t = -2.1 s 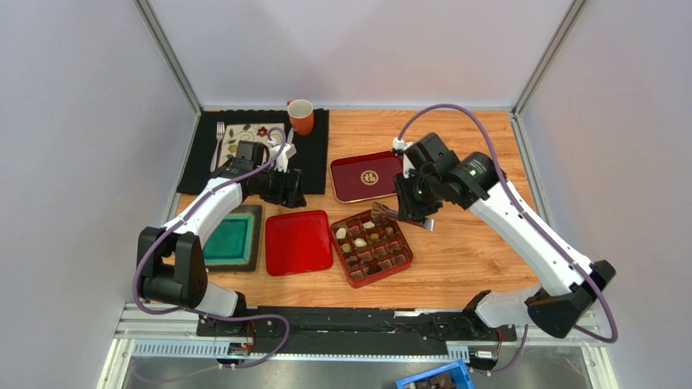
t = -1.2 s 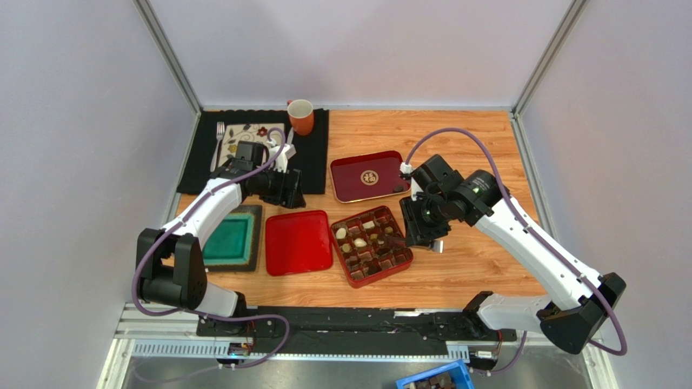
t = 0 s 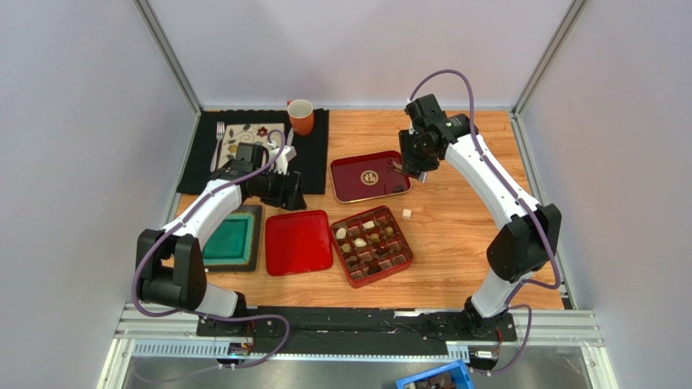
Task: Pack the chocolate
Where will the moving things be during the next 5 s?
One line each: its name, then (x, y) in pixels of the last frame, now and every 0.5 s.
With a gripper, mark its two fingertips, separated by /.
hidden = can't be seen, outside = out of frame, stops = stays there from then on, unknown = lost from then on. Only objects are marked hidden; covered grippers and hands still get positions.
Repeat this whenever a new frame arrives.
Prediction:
metal tongs: (408, 171) (411, 184) (410, 186) (411, 190) (411, 194) (411, 197) (410, 195) (407, 191) (406, 194) stops
robot's right gripper: (406, 171)/(418, 170) (410, 182)/(423, 181) (408, 185)/(419, 184) (410, 190)/(421, 189) (407, 196)/(419, 194) (408, 199)/(418, 196) (409, 194)/(416, 193) (405, 194)/(418, 191) (400, 195)/(412, 192) (406, 203)/(416, 200) (408, 203)/(416, 201)

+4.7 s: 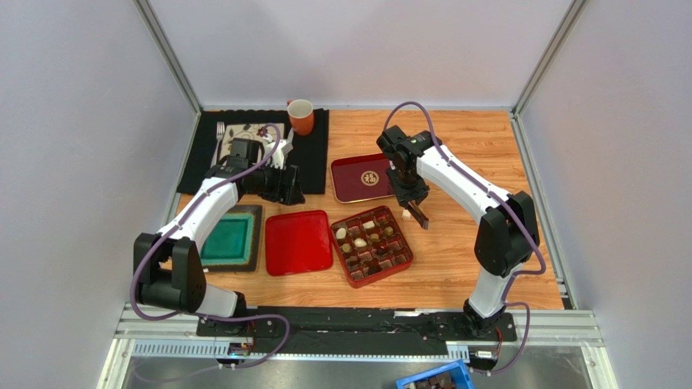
metal tongs: (410, 205) (406, 188) (408, 186) (403, 186) (401, 192) (403, 211) stops
robot's right gripper: (408, 206)/(416, 203) (406, 190)/(413, 188) (410, 186)/(422, 183) (401, 184)/(414, 180) (398, 182)/(410, 178) (396, 185)/(410, 181) (396, 214)/(425, 207) (390, 211)/(418, 205) (385, 200)/(412, 196) (393, 220)/(409, 218) (398, 245)/(411, 244)

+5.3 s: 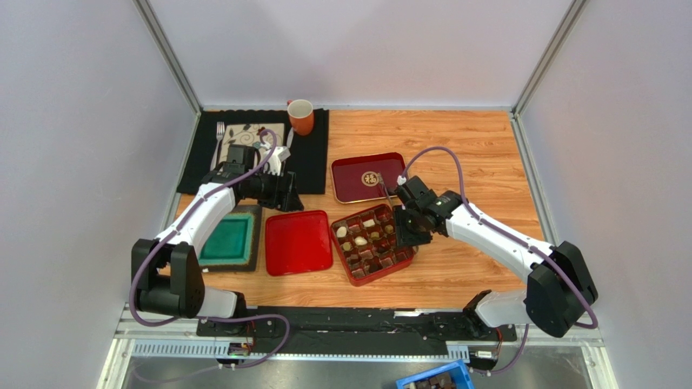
robot's right gripper: (397, 245)/(408, 244) (386, 261)/(395, 260) (402, 239)/(415, 239) (419, 247)/(421, 247) (413, 254)/(413, 254) (404, 258)/(407, 257) (409, 207)/(439, 210) (403, 205)/(435, 205) (399, 207)/(430, 206) (395, 208)/(425, 206) (391, 211)/(418, 208)

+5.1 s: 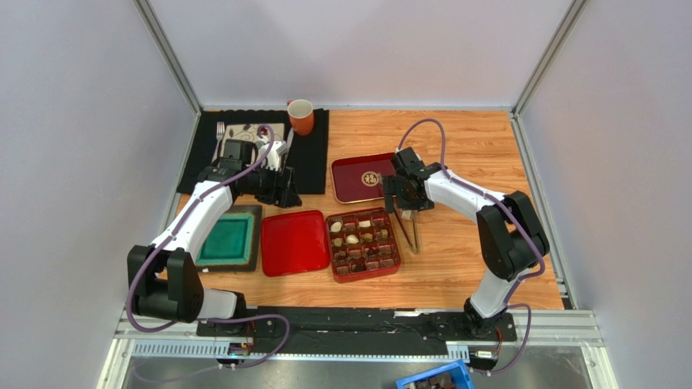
metal tongs: (403, 212) (404, 211) (404, 202) (381, 214) (377, 238) (377, 241) (388, 199) (397, 193) (401, 199) (401, 203) (401, 206)
robot's right gripper: (391, 211)/(418, 209) (396, 210)/(411, 209) (398, 197)/(411, 196) (375, 206)/(387, 203) (370, 244)/(381, 239) (366, 244)/(381, 239) (373, 211)/(386, 208) (392, 196)/(405, 193) (396, 202)/(410, 200) (396, 205)/(410, 203) (395, 209)/(408, 206)

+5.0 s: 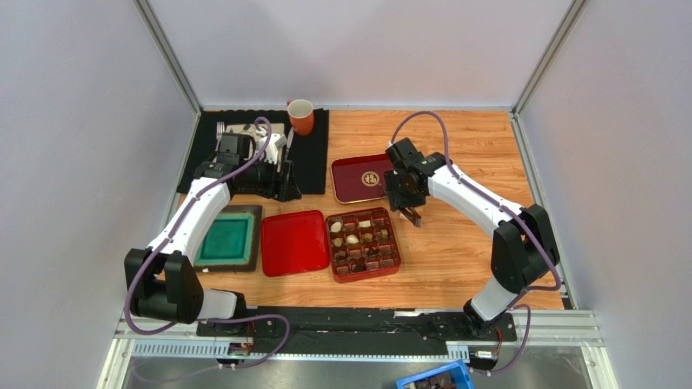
metal tongs: (401, 206) (402, 206) (405, 194) (410, 225) (423, 258) (420, 262) (415, 256) (423, 233) (423, 219) (418, 223) (420, 228)
dark chocolate piece: (389, 192) (387, 191) (388, 178) (385, 204) (396, 236) (394, 244) (390, 247) stops
robot's right gripper: (395, 209)/(408, 206) (397, 209)/(407, 207) (399, 196)/(408, 195) (402, 227)/(411, 224) (415, 267)/(424, 265) (409, 268)/(421, 265) (404, 265)/(419, 262) (421, 228)/(438, 228) (412, 222)/(428, 221) (412, 228)/(426, 228) (412, 231)/(424, 230)

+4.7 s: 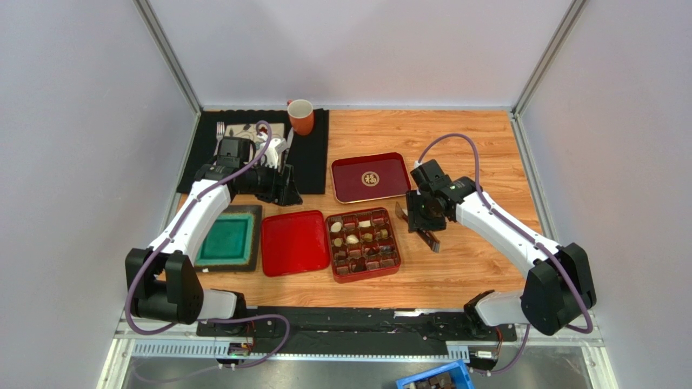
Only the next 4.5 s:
metal tongs: (418, 227) (421, 228) (423, 209) (422, 213) (419, 214) (418, 213) (419, 216) (421, 215) (413, 220) (395, 235)
white chocolate cube: (404, 214) (404, 214) (405, 200) (405, 200) (406, 199) hidden (408, 201) (408, 199) (396, 204) (372, 217)
robot's right gripper: (411, 230)/(425, 230) (414, 231)/(424, 231) (416, 211)/(425, 211) (414, 218)/(428, 217) (413, 216)/(431, 215) (410, 214)/(425, 213) (412, 221)/(426, 220) (414, 218)/(424, 218) (413, 212)/(422, 212) (388, 240)/(397, 237)

